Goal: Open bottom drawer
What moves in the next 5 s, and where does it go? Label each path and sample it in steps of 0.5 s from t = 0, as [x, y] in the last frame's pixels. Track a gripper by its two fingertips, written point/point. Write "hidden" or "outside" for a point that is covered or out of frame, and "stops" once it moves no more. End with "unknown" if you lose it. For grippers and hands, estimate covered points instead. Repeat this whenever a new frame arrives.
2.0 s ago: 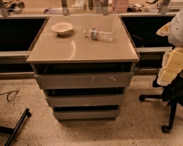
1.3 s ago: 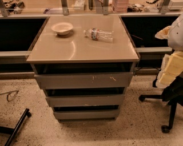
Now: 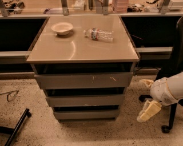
white robot gripper with yellow fingers: [140, 81]/[139, 121] [133, 91]/[131, 127] [126, 100]/[123, 134] [120, 108]/[117, 139] [117, 114]/[116, 142] [114, 119]/[115, 144] [112, 121]/[114, 145] [109, 120]/[110, 145] [108, 118]/[107, 142] [107, 115]/[104, 140] [107, 110]/[102, 135]

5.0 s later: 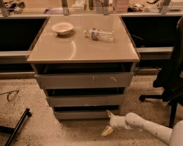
gray drawer: [87, 113] [87, 113] [87, 113] [87, 113] [87, 113] [87, 114] [86, 115] [86, 115] [86, 116] [86, 120] [86, 124]
white robot gripper with yellow fingers: [107, 110]/[102, 135] [106, 107]/[101, 130] [105, 105]/[99, 127] [104, 105]/[98, 125] [103, 106]/[98, 127] [102, 107]/[98, 129] [102, 109]/[98, 131] [102, 110]/[98, 132] [102, 111]/[98, 134] [104, 118]/[99, 140] [105, 125]/[101, 145]

